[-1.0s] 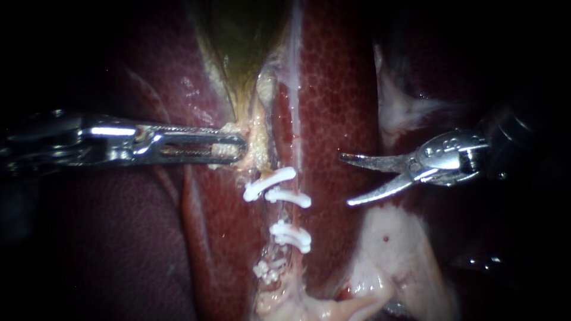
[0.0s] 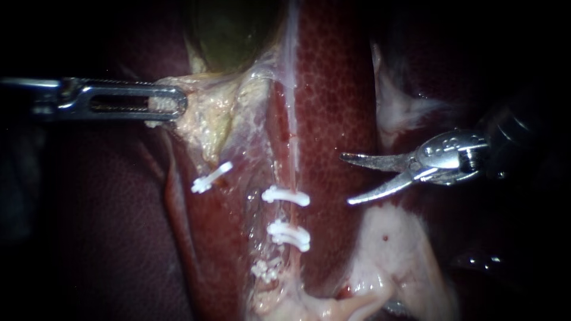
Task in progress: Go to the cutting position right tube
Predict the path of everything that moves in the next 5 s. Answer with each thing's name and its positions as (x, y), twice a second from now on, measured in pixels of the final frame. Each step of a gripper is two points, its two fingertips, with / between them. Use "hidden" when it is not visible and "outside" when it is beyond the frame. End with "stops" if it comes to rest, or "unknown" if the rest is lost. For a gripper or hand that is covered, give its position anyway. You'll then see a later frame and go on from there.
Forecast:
thin pink tissue tube: (292, 187) (292, 187) (292, 187) (292, 187) (292, 187) (290, 187) (286, 187) (286, 188) (289, 190) (289, 169) (287, 134)
white surgical clip: (285, 195) (285, 195) (285, 195) (285, 195) (285, 195) (283, 196) (278, 197) (277, 200) (280, 205) (281, 192) (279, 165)
pair of white surgical clips: (289, 235) (289, 235) (289, 235) (289, 235) (288, 235) (286, 235) (281, 239) (281, 241) (286, 245) (289, 274) (288, 314)
right gripper: (341, 156)/(349, 202) (336, 158)/(335, 201) (322, 183)/(320, 222) (307, 211)/(305, 245) (294, 212)/(293, 245) (284, 213)/(281, 245) (266, 216)/(267, 249) (254, 216)/(259, 248) (256, 223)/(261, 243) (263, 233)/(264, 237) (263, 232)/(264, 235)

